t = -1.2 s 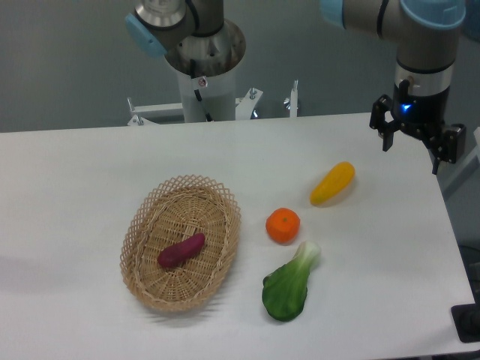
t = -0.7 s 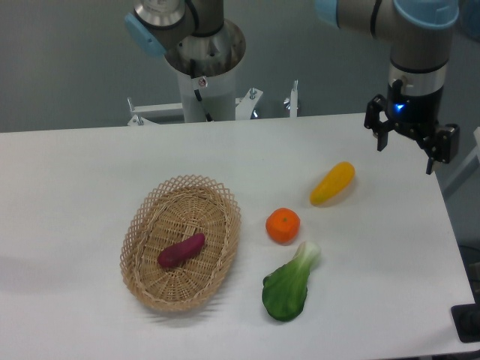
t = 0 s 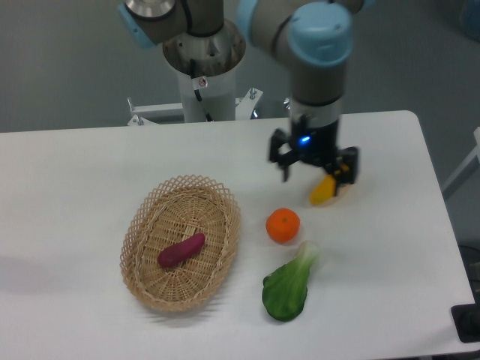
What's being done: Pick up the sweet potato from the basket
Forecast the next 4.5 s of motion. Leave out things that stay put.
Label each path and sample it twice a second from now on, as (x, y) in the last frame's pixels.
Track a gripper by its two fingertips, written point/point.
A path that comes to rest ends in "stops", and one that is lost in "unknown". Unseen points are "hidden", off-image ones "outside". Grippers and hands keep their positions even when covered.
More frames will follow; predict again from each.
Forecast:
purple sweet potato: (181, 250) (181, 250) (181, 250) (180, 251) (180, 252) (215, 248) (251, 243) (314, 226) (393, 202) (404, 200)
gripper: (334, 191)/(287, 179) (235, 234)/(192, 223) (199, 257)/(164, 238) (194, 262)/(162, 241) (186, 259)/(174, 251) (184, 257)/(180, 254) (225, 253)/(220, 250) (331, 221)/(326, 218) (399, 202)/(393, 198) (409, 201)/(404, 198)

